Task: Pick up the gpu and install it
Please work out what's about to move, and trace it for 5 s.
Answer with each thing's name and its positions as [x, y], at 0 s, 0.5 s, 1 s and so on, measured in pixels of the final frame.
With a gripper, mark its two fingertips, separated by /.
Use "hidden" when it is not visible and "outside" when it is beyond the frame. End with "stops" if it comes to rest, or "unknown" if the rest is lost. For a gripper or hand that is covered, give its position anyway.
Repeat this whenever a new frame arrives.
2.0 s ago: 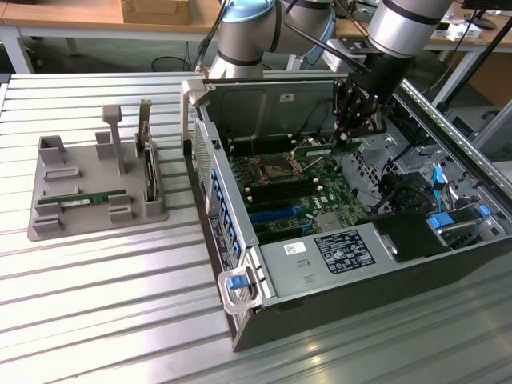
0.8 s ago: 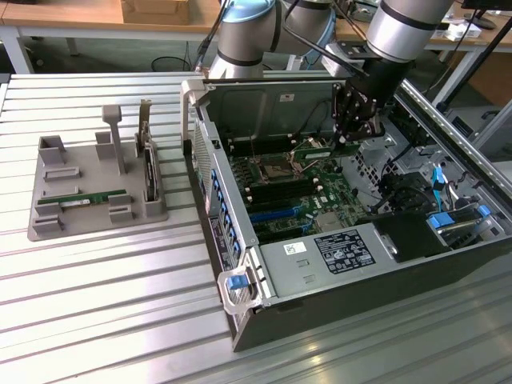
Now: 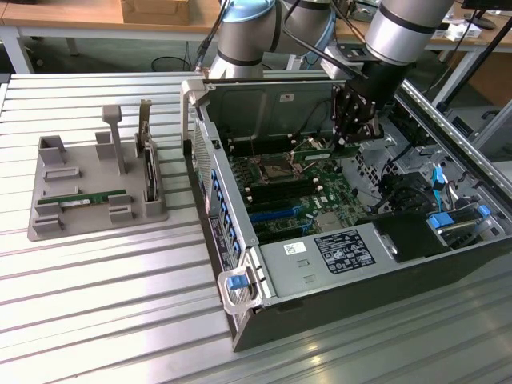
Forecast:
green RAM stick: [326, 154] [325, 155] [325, 156] [325, 157] [325, 158] [324, 159] [324, 161] [323, 162] [322, 165] stops
gripper: [334, 149]/[335, 149] [334, 150]/[334, 150] [334, 150]/[334, 151] [333, 151]/[334, 152] [333, 152]/[333, 153] [332, 154]/[333, 154] [332, 155]/[332, 156] [331, 156]/[332, 157] [330, 161]/[330, 161] stops

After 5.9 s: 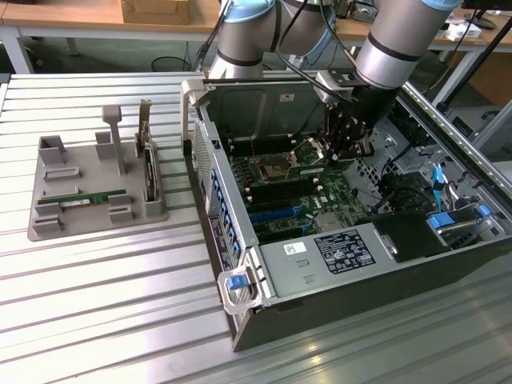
green RAM stick: [321, 169] [309, 172] [301, 175] [297, 179] [293, 183] [291, 185] [289, 186] [287, 187] [286, 188] stops
gripper: [328, 163]/[328, 164] [313, 166]/[314, 166] [310, 170]/[311, 171] [305, 174]/[305, 175] [302, 178]/[302, 179] [299, 181]/[299, 181] [297, 180]/[298, 181] [296, 181]/[296, 182] [295, 183]/[296, 184] stops

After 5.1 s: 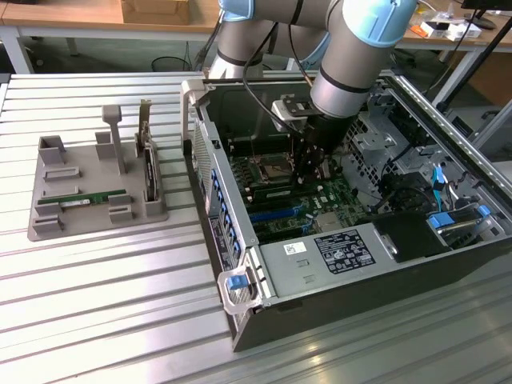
gripper: [294, 183]/[296, 187] [297, 177]/[298, 178] [311, 176]/[311, 176] [326, 175]/[326, 175] [333, 174]/[333, 174] [338, 169]/[338, 169] [341, 164]/[341, 165] [341, 164]/[341, 165] [334, 167]/[334, 167] [325, 173]/[325, 173] [320, 179]/[320, 179]

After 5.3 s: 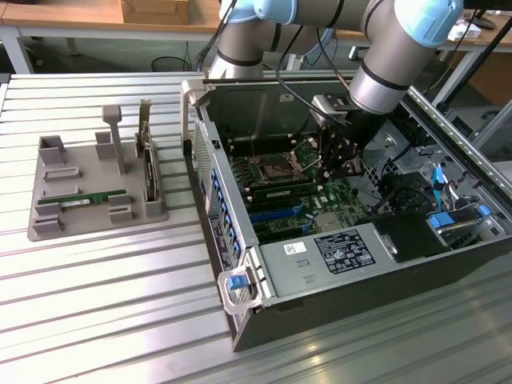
gripper: [320, 181]/[320, 181] [318, 183]/[318, 183] [318, 183]/[318, 183] [318, 179]/[319, 179] [301, 181]/[301, 181] [287, 183]/[287, 183] [266, 187]/[266, 187] [262, 189]/[262, 189] [261, 191]/[261, 191] [260, 192]/[260, 193] [263, 186]/[263, 186]

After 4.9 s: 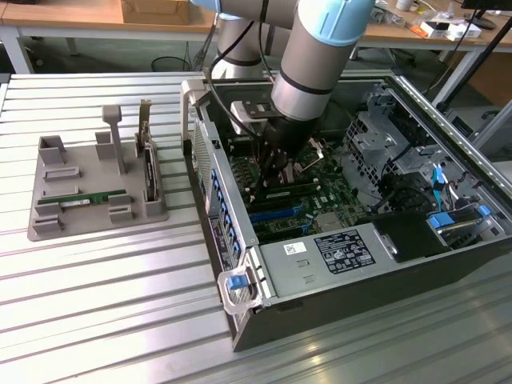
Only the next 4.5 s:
gripper: [262, 188]/[262, 189] [283, 182]/[283, 182] [301, 180]/[301, 180] [313, 178]/[313, 178] [330, 175]/[330, 175] [339, 165]/[339, 165] [342, 160]/[342, 160] stops

